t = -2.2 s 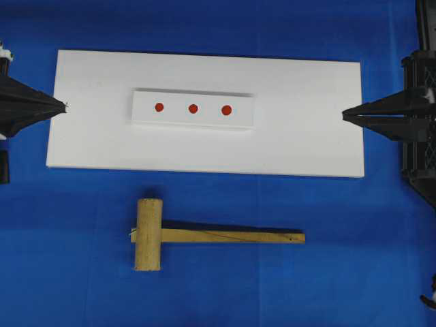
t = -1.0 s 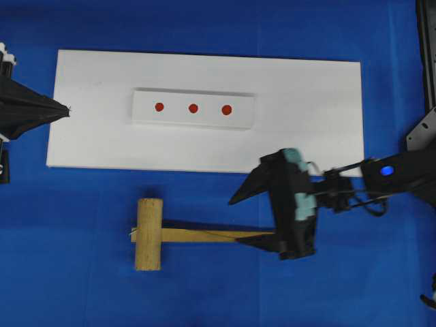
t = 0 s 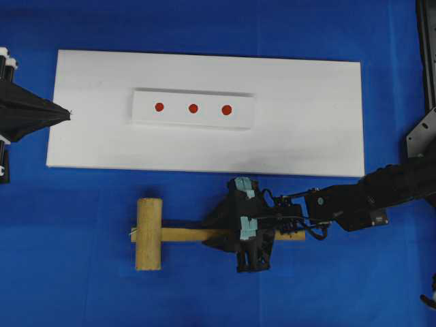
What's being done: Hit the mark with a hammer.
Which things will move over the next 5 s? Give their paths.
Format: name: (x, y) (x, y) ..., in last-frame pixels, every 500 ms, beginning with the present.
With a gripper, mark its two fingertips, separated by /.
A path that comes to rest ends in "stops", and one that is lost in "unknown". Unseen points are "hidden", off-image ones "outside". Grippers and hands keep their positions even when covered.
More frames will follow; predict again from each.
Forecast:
wooden mallet: (218, 235) (218, 237) (217, 215) (216, 170) (217, 124) (214, 107) (211, 98) stops
left gripper: (70, 112)/(70, 119) (70, 113)/(70, 119) (70, 113)/(70, 120) (70, 114)/(70, 120) (71, 115)/(71, 121) (71, 115)/(71, 121) (71, 115)/(71, 121) (73, 108)/(71, 129) (86, 92)/(83, 137) (109, 88)/(110, 130) (127, 92)/(128, 129)
right gripper: (201, 224)/(202, 243) (196, 229)/(199, 246) (195, 207)/(198, 223) (196, 162)/(197, 178) (196, 117)/(197, 133) (193, 98)/(197, 116) (190, 88)/(196, 107) (190, 89)/(196, 108) stops

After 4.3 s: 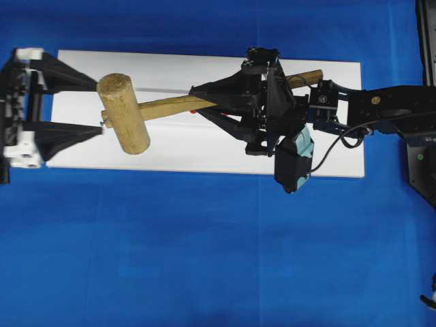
wooden mallet: (211, 101) (211, 101) (211, 102) (211, 102) (209, 103) (208, 107) (207, 112) (206, 116) (207, 116) (209, 113) (223, 118)
left gripper: (102, 87)/(103, 130) (120, 91)/(121, 129) (138, 95)/(139, 128) (156, 99)/(157, 127) (156, 100)/(157, 128) (156, 104)/(156, 133) (156, 108)/(155, 137) (156, 111)/(155, 140) (156, 110)/(155, 142) (151, 103)/(148, 148) (110, 98)/(107, 144)
right gripper: (190, 91)/(196, 110) (190, 91)/(196, 111) (190, 92)/(196, 111) (190, 92)/(196, 112) (196, 88)/(201, 122) (201, 88)/(206, 128) (204, 93)/(207, 129) (205, 100)/(207, 127) (205, 110)/(207, 122) (209, 108)/(210, 119) (223, 112)/(222, 124)

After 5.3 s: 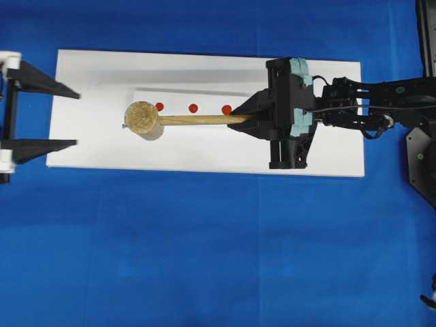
wooden mallet: (228, 120) (228, 100) (228, 89) (233, 94) (242, 98) (266, 96) (282, 97) (298, 98) (302, 103) (304, 108) (296, 101)
left gripper: (80, 96)/(77, 142) (59, 98)/(56, 144) stops
right gripper: (228, 114)/(227, 126) (228, 95)/(226, 107) (228, 83)/(224, 96) (235, 88)/(231, 101) (245, 92)/(241, 105) (268, 91)/(263, 104) (284, 92)/(277, 106) (299, 94)/(292, 107) (303, 98)/(296, 111) (304, 103)/(297, 116) (296, 96)/(289, 109)

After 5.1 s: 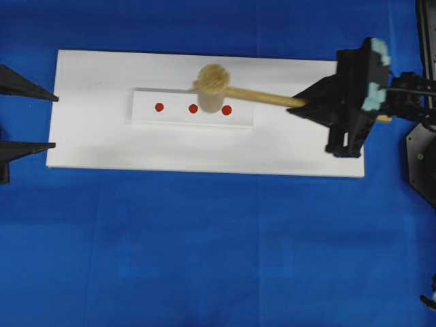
wooden mallet: (293, 102) (242, 113) (219, 114) (219, 115) (218, 118) (218, 117) (219, 117) (217, 118) (216, 119) (211, 111) (210, 121)
left gripper: (59, 99)/(56, 145) (59, 99)/(56, 145) (66, 99)/(63, 145) (104, 96)/(103, 141) (153, 92)/(154, 133) (158, 96)/(159, 130) (163, 99)/(164, 127) (163, 99)/(164, 127) (163, 99)/(164, 127) (165, 118)/(164, 123) (164, 126)/(163, 132)
right gripper: (292, 97)/(286, 110) (244, 108)/(240, 121) (222, 108)/(219, 121) (222, 109)/(219, 122) (221, 112)/(218, 125) (221, 112)/(218, 125) (221, 111)/(217, 124) (217, 112)/(217, 129) (213, 101)/(213, 139) (210, 98)/(211, 138) (208, 97)/(209, 137)

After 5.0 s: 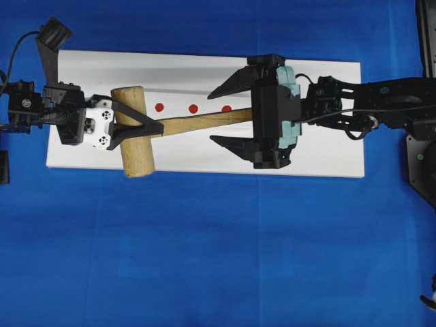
wooden mallet: (210, 121) (208, 121) (209, 123) (210, 123) (229, 123) (237, 122) (230, 173) (223, 211) (219, 222) (217, 225) (216, 227)
left gripper: (163, 126)/(163, 132) (162, 128)/(161, 134) (161, 128)/(160, 134) (159, 129)/(159, 136) (135, 134)/(135, 140) (95, 126)/(104, 139) (96, 112)/(102, 142) (97, 93)/(101, 132) (97, 91)/(100, 131) stops
right gripper: (208, 97)/(209, 137) (204, 109)/(208, 127) (205, 114)/(208, 131) (206, 114)/(208, 131) (222, 114)/(224, 131) (231, 114)/(231, 130) (226, 163)/(226, 180) (220, 201)/(219, 218) (215, 213)/(215, 229) (211, 217)/(209, 232) (211, 219)/(210, 234)

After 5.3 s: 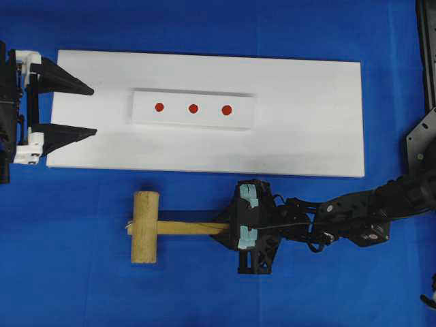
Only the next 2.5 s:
left gripper: (93, 92)/(97, 131) (93, 92)/(97, 131) (93, 92)/(97, 131) (89, 88)/(91, 130) (84, 85)/(86, 128) (62, 85)/(62, 132)
right gripper: (211, 221)/(211, 236) (211, 216)/(211, 252) (213, 193)/(217, 235) (234, 140)/(236, 182) (255, 86)/(255, 129) (323, 92)/(324, 136)

